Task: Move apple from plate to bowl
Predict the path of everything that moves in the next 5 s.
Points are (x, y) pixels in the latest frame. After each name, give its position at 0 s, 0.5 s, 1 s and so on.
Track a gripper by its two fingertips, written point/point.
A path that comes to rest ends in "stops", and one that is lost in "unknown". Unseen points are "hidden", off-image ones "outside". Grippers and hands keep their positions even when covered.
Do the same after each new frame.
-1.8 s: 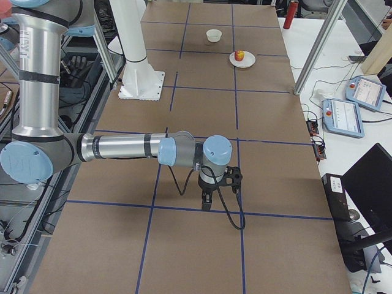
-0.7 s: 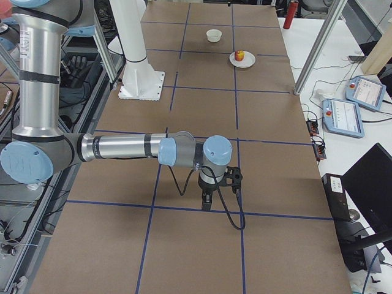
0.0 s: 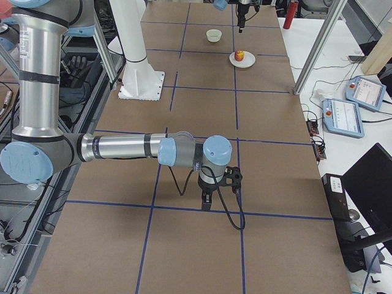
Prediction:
red-yellow apple: (239, 56) (239, 56) (239, 56) (240, 55) (240, 54) (238, 50) (230, 39) (222, 28) (216, 27) (213, 31) (213, 33)
right gripper: (240, 33)/(240, 29) (241, 42)/(240, 38) (241, 51)/(241, 47) (241, 57)/(241, 53) (241, 57)/(241, 53) (238, 53)/(238, 49) (230, 43)/(230, 39) (221, 32)/(221, 28) (215, 31)/(215, 27) (212, 35)/(212, 31) (212, 36)/(212, 32)

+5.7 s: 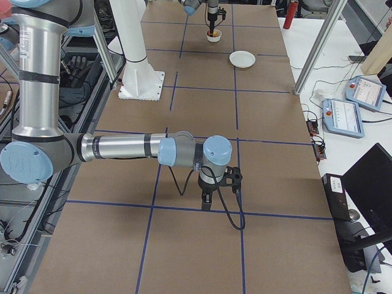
right gripper: (211, 37)/(211, 32) (217, 25)/(217, 21) (223, 14)/(223, 10) outside outside outside outside outside outside outside outside

